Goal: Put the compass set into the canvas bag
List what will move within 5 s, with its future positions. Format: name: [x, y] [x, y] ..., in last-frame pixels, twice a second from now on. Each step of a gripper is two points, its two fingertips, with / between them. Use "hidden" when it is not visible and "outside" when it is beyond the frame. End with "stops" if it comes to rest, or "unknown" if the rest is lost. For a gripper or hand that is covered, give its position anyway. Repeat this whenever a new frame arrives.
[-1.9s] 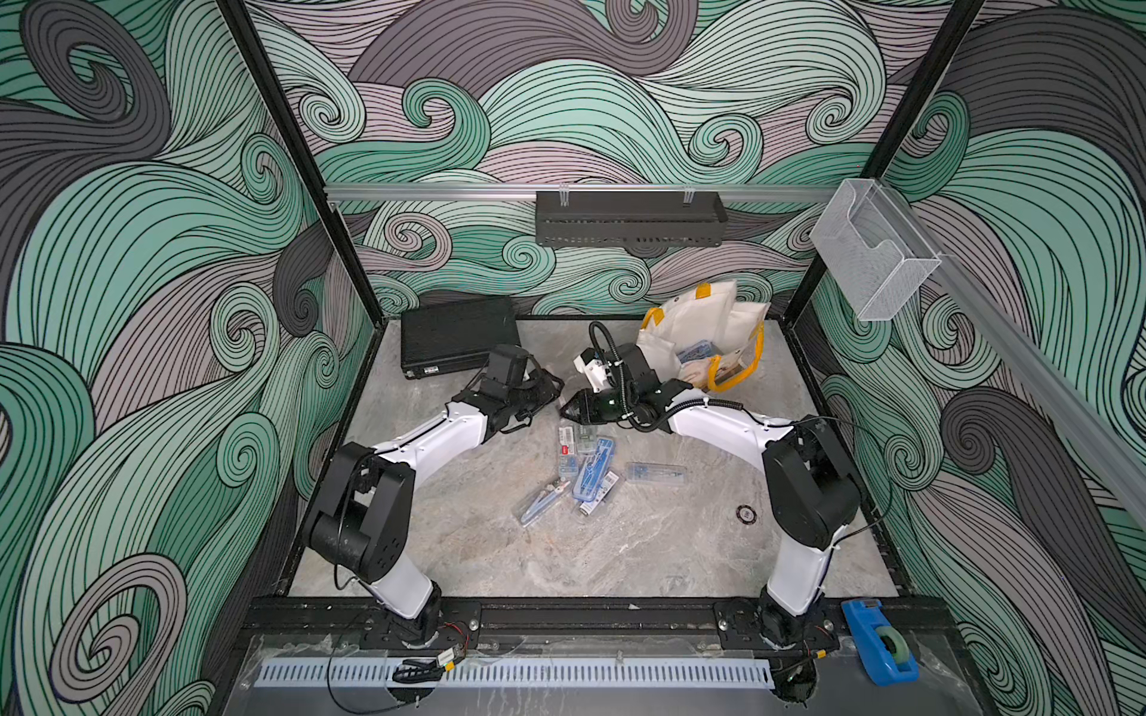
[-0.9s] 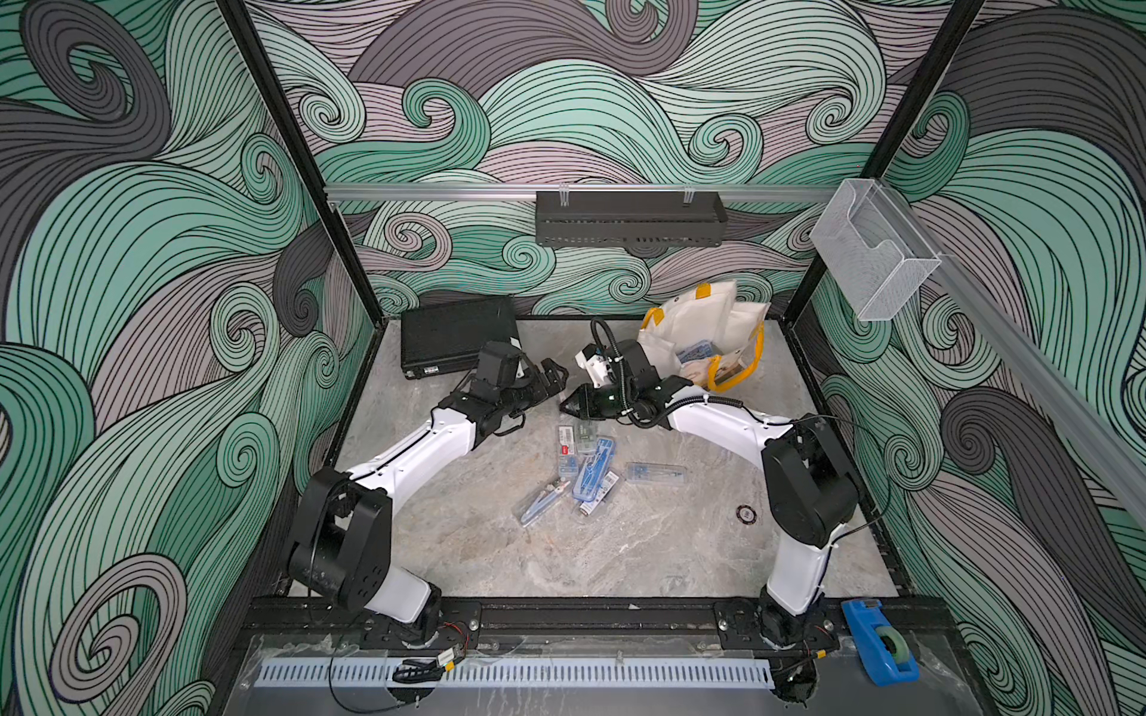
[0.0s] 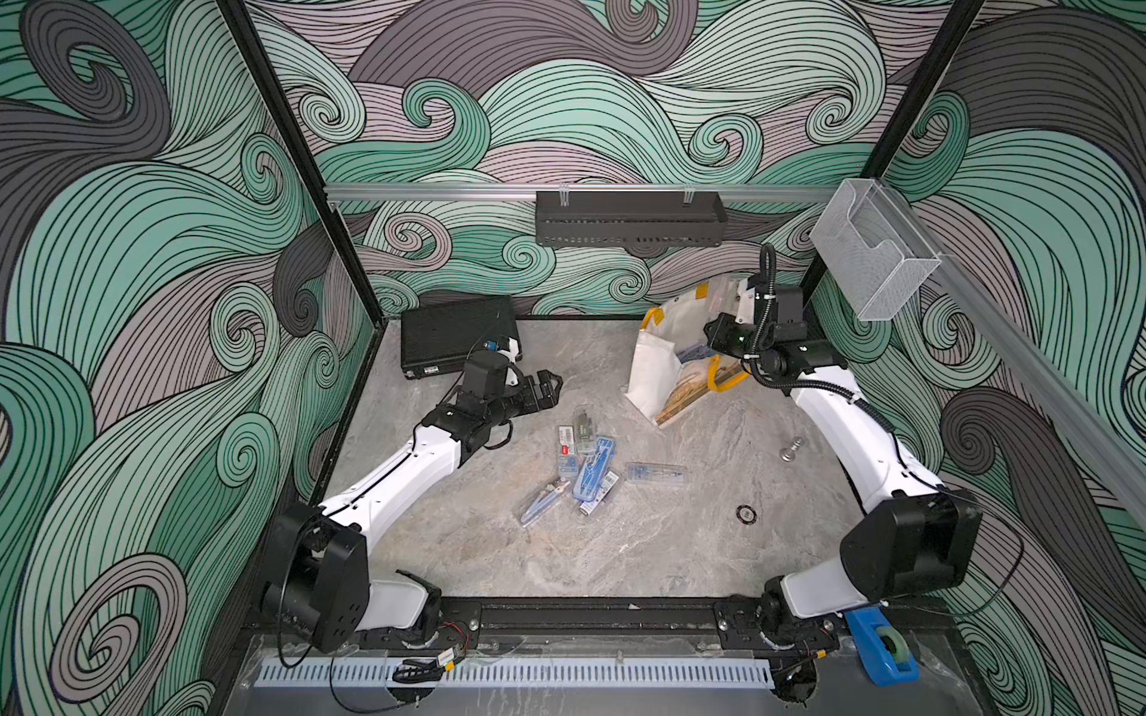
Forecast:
pink compass case: [700, 337] [691, 356] [691, 358] [693, 356] hidden hidden hidden hidden hidden hidden hidden
robot's left gripper: [524, 390]/[561, 381] [529, 397]/[565, 386] [530, 402]/[565, 391] [529, 413]/[565, 401] [528, 421]/[564, 409] [527, 449]/[565, 441] [543, 456]/[581, 454] [547, 457]/[578, 457] [550, 460]/[580, 460] [546, 461]/[570, 462] [542, 454]/[565, 456]
robot's right gripper: [706, 328]/[712, 331] [693, 349]/[700, 352] [690, 347]/[697, 349] [686, 337]/[699, 342] [666, 344]/[682, 343] [630, 417]/[647, 413] [623, 421]/[639, 418] stops

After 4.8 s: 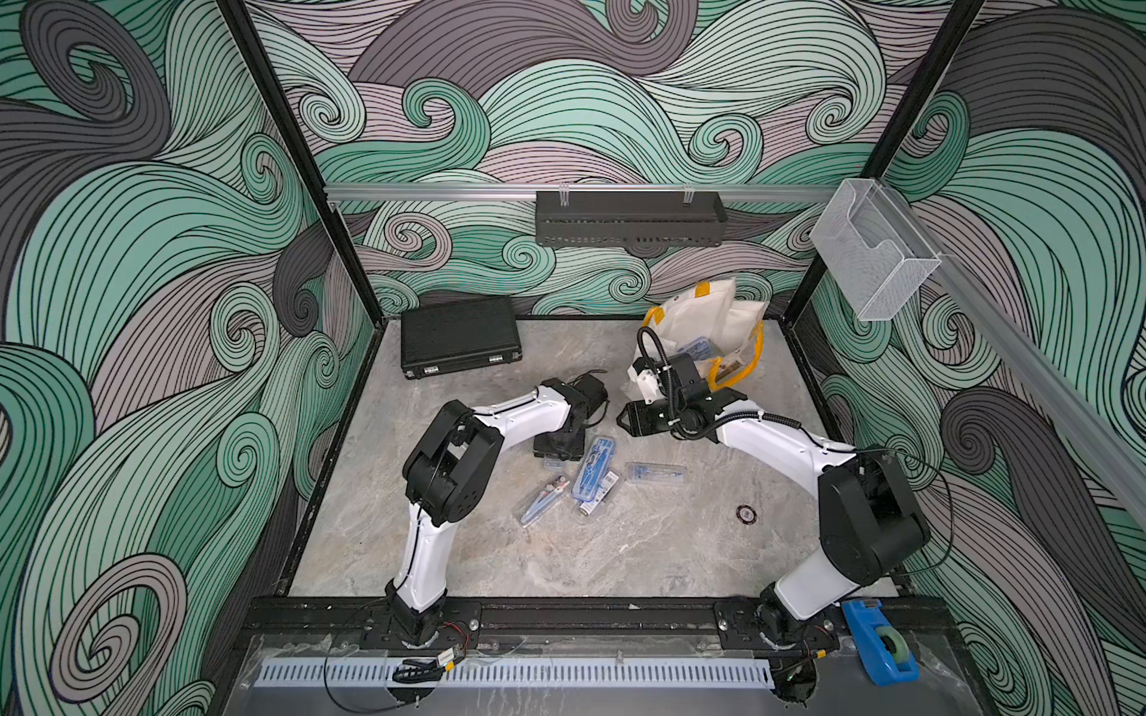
clear compass case with red label: [557, 446] [551, 446] [550, 446] [550, 446] [557, 438] [569, 425] [576, 417] [578, 416] [588, 408] [643, 362] [705, 317]
robot's left gripper: [544, 454]/[566, 456] [537, 453]/[559, 454] [539, 453]/[558, 454] [535, 453]/[554, 454] [541, 439]/[559, 439] [569, 425]/[586, 426] [575, 423]/[591, 424] [578, 421]/[594, 422] [568, 420]/[605, 423] [552, 411]/[592, 417] [550, 413]/[590, 418]
robot's right gripper: [618, 422]/[634, 419] [617, 421]/[634, 418] [617, 421]/[633, 419] [615, 419]/[631, 417] [607, 410]/[623, 407] [590, 396]/[609, 394] [577, 394]/[595, 394] [581, 388]/[589, 389] [584, 388]/[590, 388] [625, 322]/[632, 322] [731, 267]/[739, 268]

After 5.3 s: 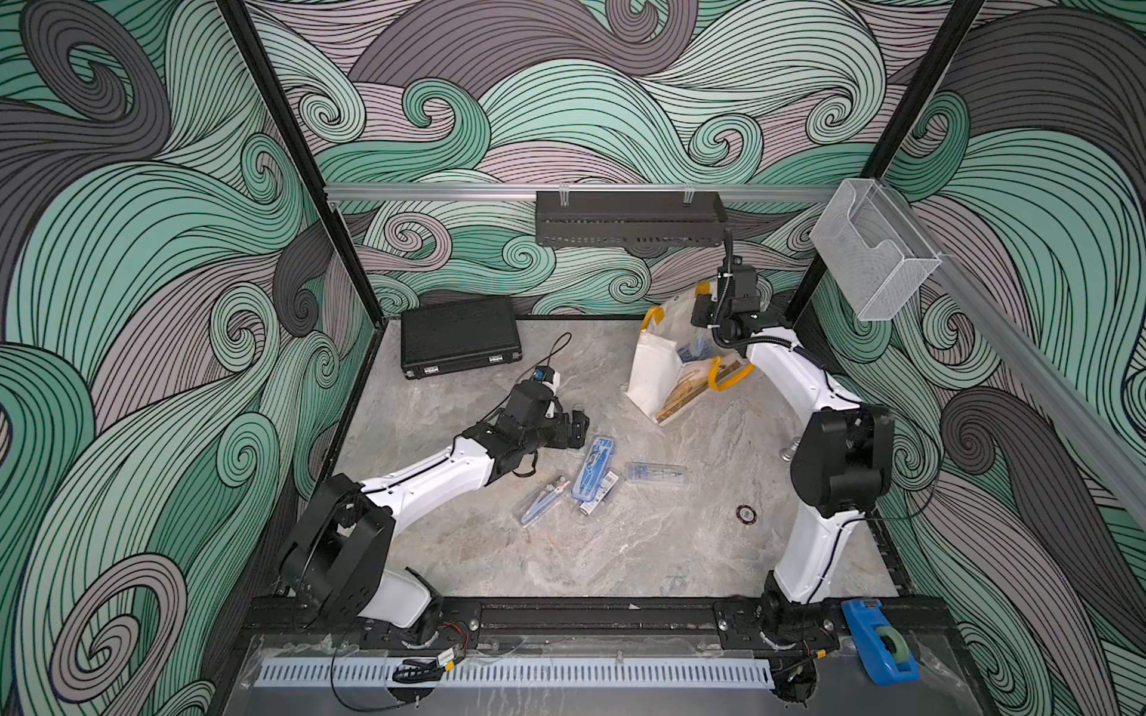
robot's left gripper: [548, 418]/[588, 422] [545, 427]/[584, 428] [543, 427]/[583, 427] [540, 420]/[581, 419] [545, 426]/[582, 425] [555, 429]/[590, 430] [556, 434]/[587, 436] [559, 437]/[589, 439] [566, 436]/[586, 437] [561, 437]/[580, 438] [565, 426]/[584, 427]
robot's right gripper: [705, 305]/[712, 307] [692, 337]/[699, 338] [682, 340]/[699, 343] [674, 316]/[699, 318] [619, 377]/[643, 369] [619, 416]/[643, 409] [620, 421]/[644, 417] [620, 424]/[643, 420] [618, 421]/[641, 418] [617, 418]/[640, 415] [605, 409]/[627, 407]

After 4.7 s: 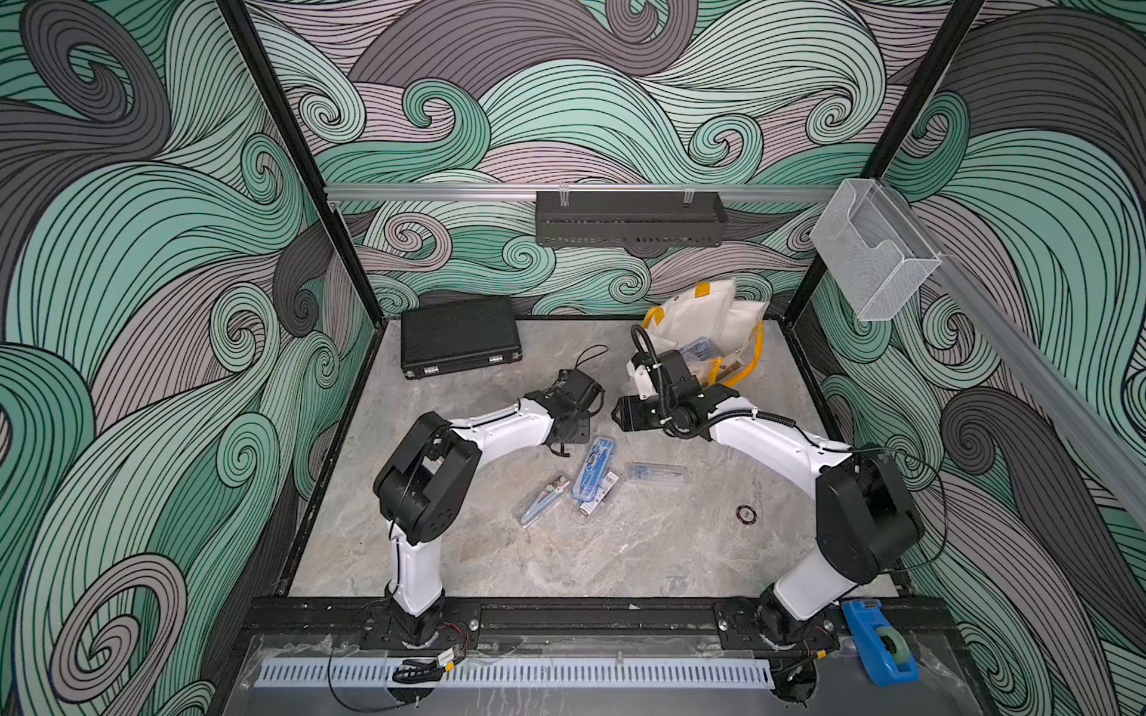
greenish clear compass case: [580, 428] [588, 413] [592, 406] [595, 402] [598, 398] [626, 354] [683, 317] [693, 342] [691, 353] [695, 351] hidden
robot's left gripper: [560, 428]/[580, 429] [574, 425]/[592, 427] [590, 419]/[607, 421] [593, 417]/[611, 419] [588, 415]/[618, 418] [572, 410]/[610, 414] [568, 415]/[607, 420] [566, 422]/[605, 426] stops
robot's right gripper: [613, 415]/[636, 413] [597, 402]/[620, 401] [591, 390]/[610, 390] [595, 382]/[604, 383] [596, 381]/[602, 381] [616, 335]/[622, 336] [714, 264]/[721, 266] [694, 323]/[701, 324] [687, 340]/[696, 342] [686, 318]/[702, 320] [638, 350]/[655, 347]

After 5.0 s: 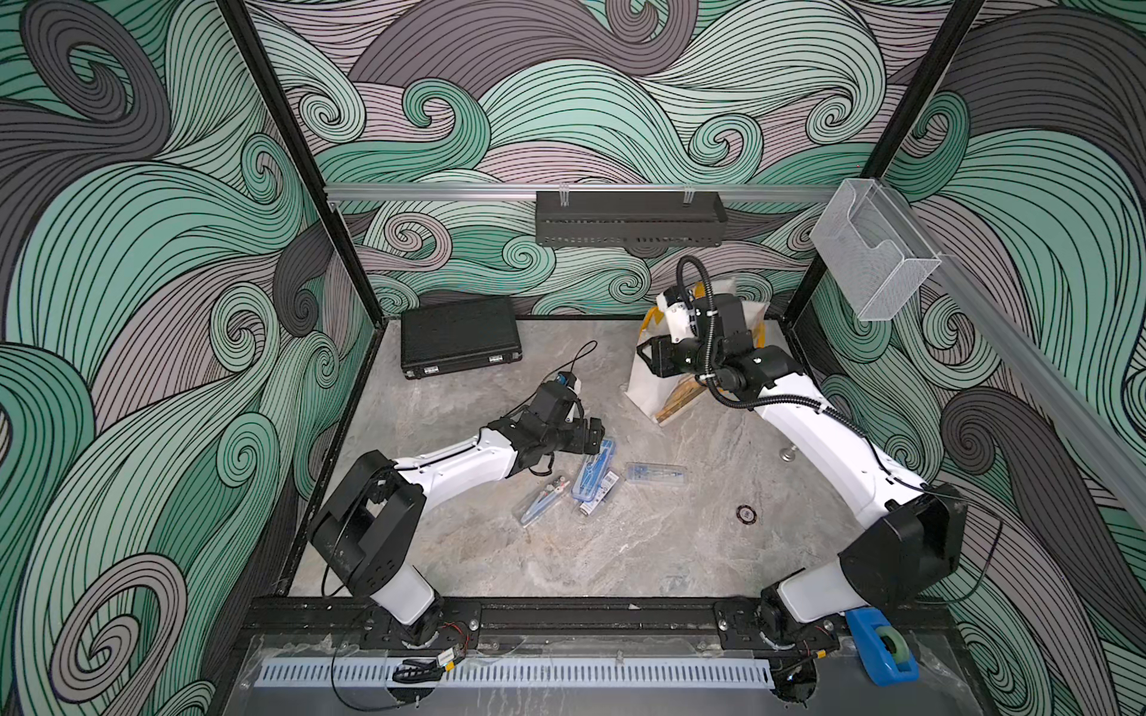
large blue compass case: [595, 467] [595, 467] [595, 467] [587, 464] [580, 459] [580, 456] [584, 455] [584, 453] [580, 444] [584, 431] [585, 431]
robot's left gripper: [565, 427]/[604, 432] [568, 460]/[607, 473] [561, 468]/[600, 487] [554, 457]/[593, 472] [554, 458]/[589, 470] [566, 455]/[592, 466] [570, 456]/[591, 464] [567, 454]/[589, 461] [565, 442]/[588, 447] [574, 432]/[596, 435] [576, 433]/[597, 436]
robot's right gripper: [638, 350]/[655, 347] [625, 417]/[641, 414] [625, 423]/[641, 421] [625, 422]/[641, 419] [624, 422]/[641, 420] [624, 421]/[640, 419] [624, 421]/[640, 419] [621, 421]/[638, 420] [600, 414]/[623, 417] [591, 400]/[608, 406] [588, 391]/[598, 396]

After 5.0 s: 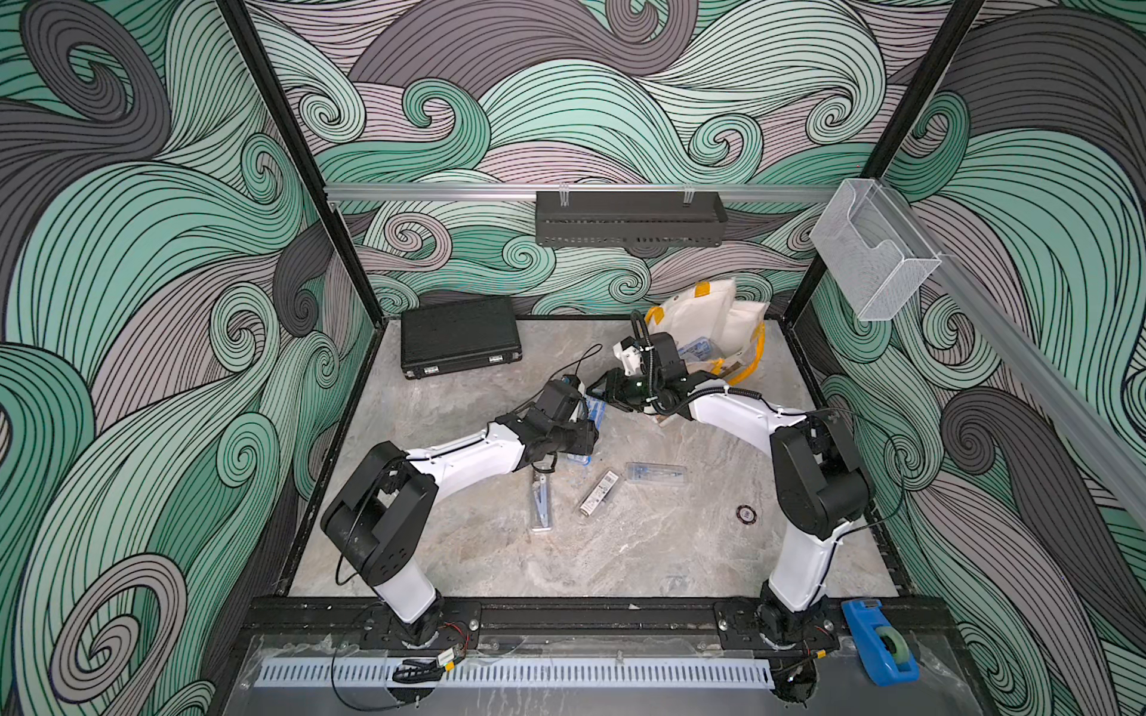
large blue compass case: [585, 431] [585, 430] [587, 428] [611, 374] [667, 317] [706, 320] [702, 343] [699, 351] hidden [698, 354] [698, 354]
robot's left gripper: [576, 433]/[597, 436] [575, 432]/[597, 434] [573, 430]/[604, 433] [553, 418]/[593, 422] [537, 418]/[578, 420] [528, 432]/[570, 430] [510, 461]/[553, 452] [504, 484]/[548, 476] [516, 507]/[558, 503] [524, 520]/[556, 516] [530, 515]/[554, 512]
robot's right gripper: [588, 391]/[598, 396] [589, 392]/[595, 395] [589, 389]/[594, 391] [594, 360]/[599, 361] [681, 274]/[687, 276] [728, 277]/[734, 280] [695, 329]/[701, 330] [682, 324]/[703, 330] [643, 333]/[669, 331] [600, 399]/[623, 392] [597, 406]/[620, 400]

